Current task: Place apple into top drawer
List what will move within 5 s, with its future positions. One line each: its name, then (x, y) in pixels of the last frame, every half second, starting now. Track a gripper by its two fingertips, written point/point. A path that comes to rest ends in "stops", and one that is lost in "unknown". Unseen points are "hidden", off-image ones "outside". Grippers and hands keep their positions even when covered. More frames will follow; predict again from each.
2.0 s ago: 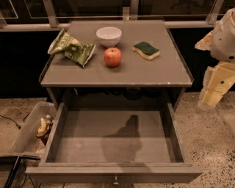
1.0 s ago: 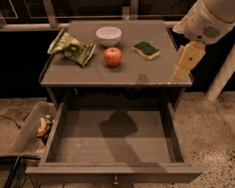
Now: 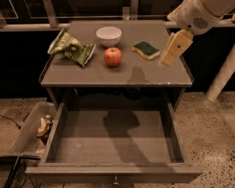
red apple: (113, 57) (113, 57) (113, 57) (113, 57) (113, 57) (113, 56) (113, 54) (114, 50) (113, 50) (116, 49) (123, 48)
robot gripper: (161, 67)/(168, 18) (148, 59)/(160, 18) (135, 57)/(150, 24) (122, 58)/(139, 30) (116, 59)/(132, 32) (112, 60)/(127, 36) (110, 61)/(122, 40) (112, 58)/(119, 44) (112, 58)/(119, 44) (115, 57)/(122, 44) (122, 56)/(129, 43)

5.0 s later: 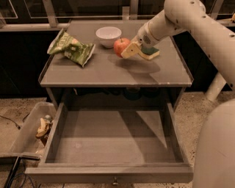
red apple: (123, 48) (133, 51) (143, 54) (144, 61) (146, 68) (142, 94) (138, 121) (135, 126) (131, 132) stops
robot gripper: (122, 56)/(129, 43) (134, 60)/(140, 45) (145, 64)/(151, 47) (146, 71)/(152, 53) (148, 79)/(153, 59) (145, 107)/(150, 84) (143, 133)/(145, 110) (138, 137)/(141, 118) (133, 141)/(137, 126) stops

